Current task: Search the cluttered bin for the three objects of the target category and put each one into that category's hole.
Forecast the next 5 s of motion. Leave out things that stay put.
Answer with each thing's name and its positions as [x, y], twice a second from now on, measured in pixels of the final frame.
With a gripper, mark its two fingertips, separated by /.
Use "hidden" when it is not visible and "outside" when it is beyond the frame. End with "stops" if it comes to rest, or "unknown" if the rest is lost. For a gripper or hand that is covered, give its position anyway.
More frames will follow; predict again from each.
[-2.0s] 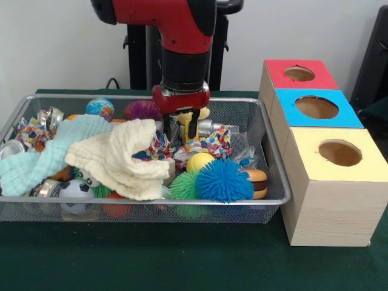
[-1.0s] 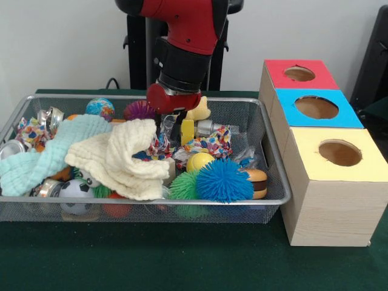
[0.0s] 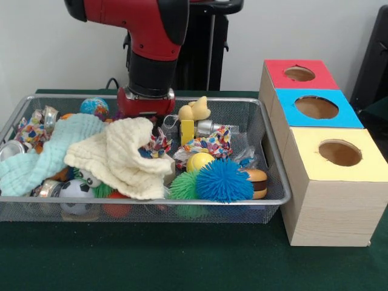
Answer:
crushed clear plastic bottle: hidden [161, 129] [165, 130] [175, 135] [183, 128] [190, 121] [177, 137] stops
yellow plush toy: [195, 110] [195, 110] [195, 110] [204, 113] [209, 111] stops
yellow toy cheese wedge: [187, 132] [187, 132] [188, 132] [206, 135] [209, 132] [213, 130] stops
gripper: [148, 143]/[129, 144] [151, 145]/[131, 145] [158, 144]/[138, 144] [158, 143]/[156, 143] [161, 137]/[161, 137] [180, 114]/[180, 114] [192, 97]/[192, 97] [197, 93]/[197, 93] [190, 95]/[190, 95] [175, 100]/[175, 100] [181, 105]/[171, 108]

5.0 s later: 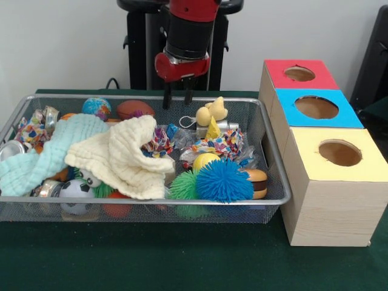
crushed clear plastic bottle: [178, 137] [178, 137] [178, 137] [177, 137] [175, 135] [174, 136] [172, 135] [179, 132] [183, 118] [191, 106] [206, 95]
gripper: [182, 105]/[170, 109] [186, 111]/[173, 116] [190, 121]/[179, 127] [189, 132]/[179, 138] [185, 142]/[175, 148] [181, 146]/[171, 152] [173, 149]/[166, 153] [175, 152]/[173, 153] [179, 132]/[176, 133] [183, 118]/[180, 119] [199, 111]/[196, 112]

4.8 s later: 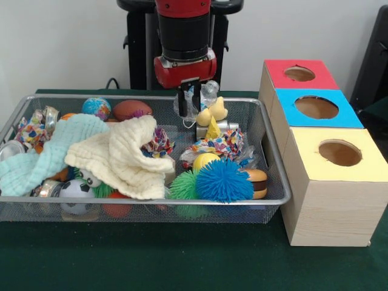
crushed clear plastic bottle: [196, 100] [220, 87] [245, 74] [272, 63] [279, 64] [278, 65] [284, 64] [299, 57] [312, 50] [311, 52] [307, 61]
gripper: [190, 115]/[187, 116] [211, 105]/[207, 106] [239, 91]/[235, 92] [264, 79]/[260, 80] [269, 79]/[266, 80] [268, 81]/[265, 82] [269, 80]/[266, 80] [283, 73]/[279, 73] [304, 63]/[301, 63] [300, 65]/[297, 65] [294, 76]/[290, 76]

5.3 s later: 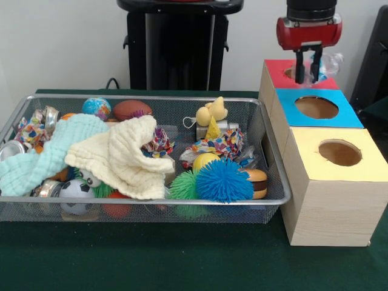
crushed clear plastic bottle: [318, 68] [346, 62] [341, 73] [314, 92] [305, 95] [308, 94] [316, 92] [321, 91] [321, 92] [321, 93] [323, 94]
gripper: [305, 82]/[301, 82] [332, 78]/[328, 78] [325, 87]/[321, 87] [292, 107]/[288, 107] [286, 108]/[282, 108] [289, 107]/[285, 107] [301, 105]/[297, 105] [304, 104]/[300, 104] [303, 105]/[299, 105] [304, 105]/[300, 105] [306, 106]/[303, 107]

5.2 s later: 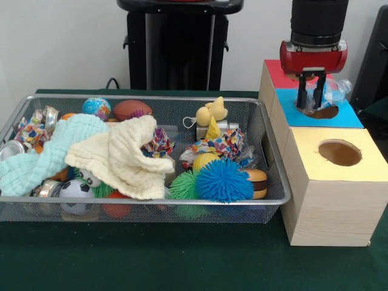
gripper: [307, 108]/[304, 108] [307, 110]/[303, 110] [324, 110]/[302, 111] [322, 111]/[300, 112] [322, 99]/[300, 99] [331, 62]/[308, 63] [337, 43]/[312, 43] [325, 45]/[301, 45] [264, 68]/[239, 65] [228, 98]/[202, 94] [235, 113]/[209, 110]

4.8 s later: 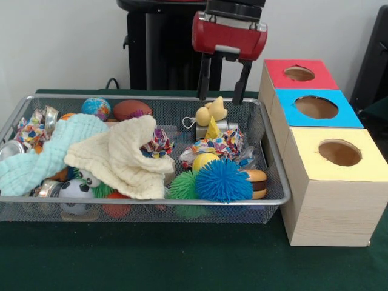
gripper: [228, 101]/[202, 97] [237, 114]/[213, 112] [251, 124]/[227, 123] [254, 133]/[231, 132] [248, 141]/[225, 139] [249, 138]/[227, 134] [256, 129]/[235, 124] [248, 128]/[227, 121] [218, 134]/[198, 127] [225, 138]/[205, 131] [247, 142]/[227, 136]

